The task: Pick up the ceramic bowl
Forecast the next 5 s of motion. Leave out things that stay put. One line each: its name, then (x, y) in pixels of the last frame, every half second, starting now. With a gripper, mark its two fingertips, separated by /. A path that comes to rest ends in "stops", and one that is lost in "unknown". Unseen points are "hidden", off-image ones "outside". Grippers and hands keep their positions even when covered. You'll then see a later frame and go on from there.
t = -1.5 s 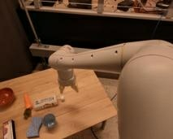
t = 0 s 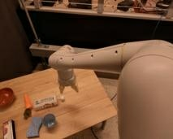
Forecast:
robot's right gripper: (60, 92)/(77, 90) (60, 92)/(77, 90) (57, 92)/(74, 89) (40, 102)/(58, 94) (7, 114)/(28, 102) outside/(4, 98) outside/(5, 83) outside/(12, 79) (2, 89)/(20, 83) (3, 94)/(20, 87) (4, 100)/(19, 92)

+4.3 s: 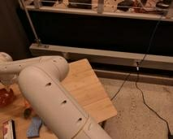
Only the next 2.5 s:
red-brown ceramic bowl: (5, 97) (5, 97) (2, 96) (0, 94) (2, 90) (7, 83)
robot's right gripper: (4, 92)/(21, 85) (2, 98)/(19, 90) (6, 100)/(13, 96) outside (8, 84)/(9, 84) (15, 79)/(16, 78)

